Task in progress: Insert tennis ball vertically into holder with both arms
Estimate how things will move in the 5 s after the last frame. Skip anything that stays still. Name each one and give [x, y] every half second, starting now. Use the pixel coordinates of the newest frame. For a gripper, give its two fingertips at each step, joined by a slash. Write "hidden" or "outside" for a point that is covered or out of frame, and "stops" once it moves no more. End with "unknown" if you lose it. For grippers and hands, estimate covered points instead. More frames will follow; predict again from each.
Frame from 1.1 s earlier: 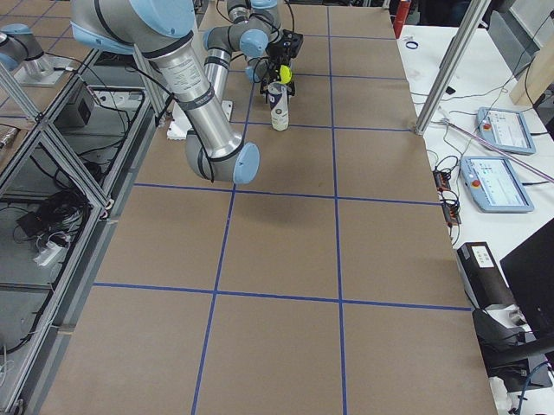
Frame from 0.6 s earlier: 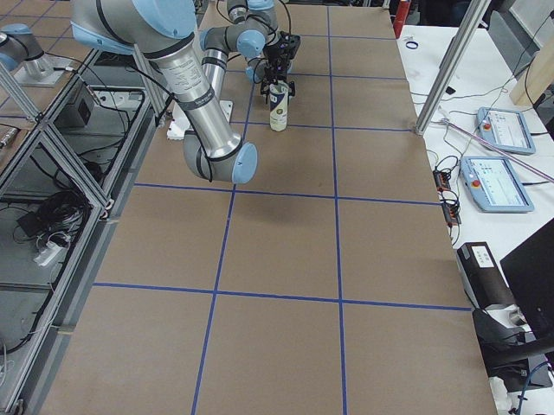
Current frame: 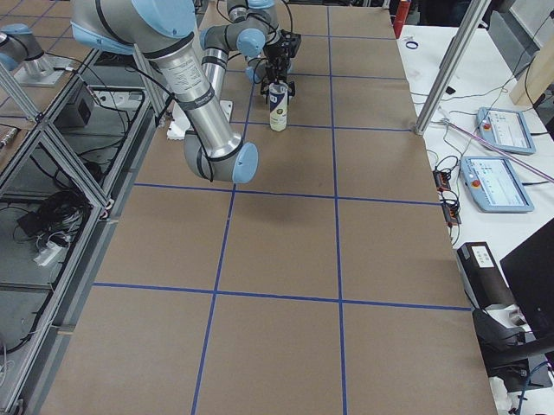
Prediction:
robot's left gripper: [287, 105]/[267, 104] [287, 103]/[268, 103] [294, 94]/[274, 94] [314, 75]/[295, 77] [339, 50]/[322, 56] [357, 27]/[343, 38] [365, 17]/[353, 32] [368, 12]/[357, 28] [369, 14]/[359, 29] outside/[359, 12] outside
robot's right gripper: [284, 68]/[277, 84] [302, 69]/[296, 86] [335, 90]/[333, 108] [359, 131]/[362, 150] [360, 156]/[365, 177] [360, 157]/[366, 177] [361, 155]/[367, 176] [361, 154]/[367, 175] [361, 157]/[366, 178] [357, 172]/[363, 194] [352, 201]/[359, 225]

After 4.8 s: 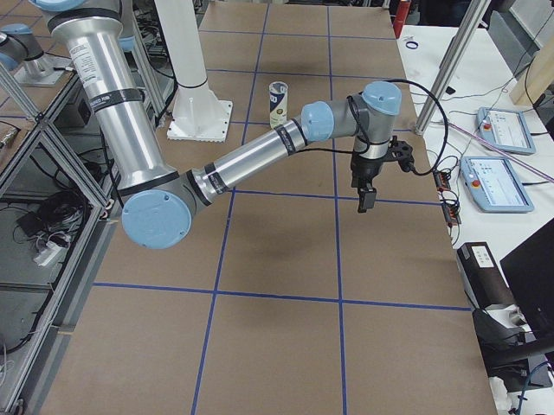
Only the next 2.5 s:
robot's left gripper: outside/[354, 0] outside outside outside outside outside
robot's right gripper: [355, 188]/[361, 211] [346, 217]/[351, 243] [333, 235]/[337, 263] [321, 251]/[324, 280] [312, 259]/[314, 288] [313, 271]/[317, 301]

